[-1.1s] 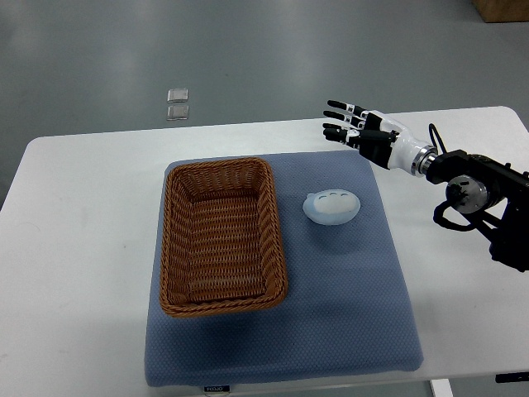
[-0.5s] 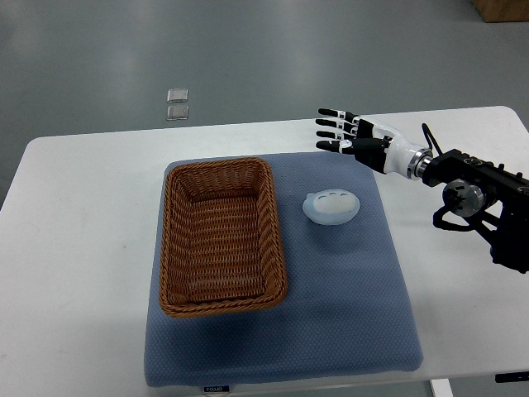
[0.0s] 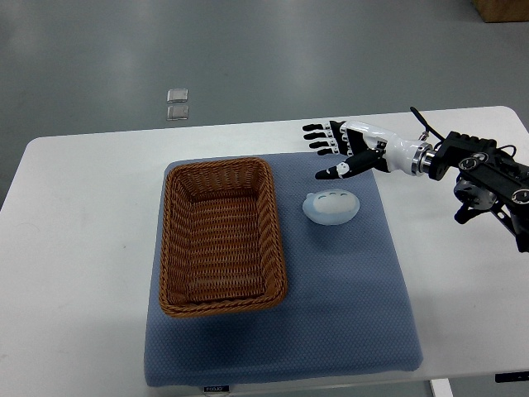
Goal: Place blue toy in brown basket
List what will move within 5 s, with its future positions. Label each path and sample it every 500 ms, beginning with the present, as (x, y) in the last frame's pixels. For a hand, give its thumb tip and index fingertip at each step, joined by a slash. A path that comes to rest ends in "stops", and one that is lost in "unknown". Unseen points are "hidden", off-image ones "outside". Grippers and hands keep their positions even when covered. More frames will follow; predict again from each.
light blue plush toy: (331, 207) (331, 207) (331, 207) (333, 197) (297, 177) (255, 182) (226, 206) (203, 226) stops
black and white robot hand: (316, 176)/(303, 127) (338, 212)/(306, 165) (336, 219)/(306, 181) (332, 204)/(315, 181) (296, 178)/(284, 157) (258, 179)/(243, 147) (236, 195)/(215, 147) (224, 204)/(202, 145) (255, 184)/(243, 134) (287, 163)/(284, 123) (306, 151)/(309, 117)

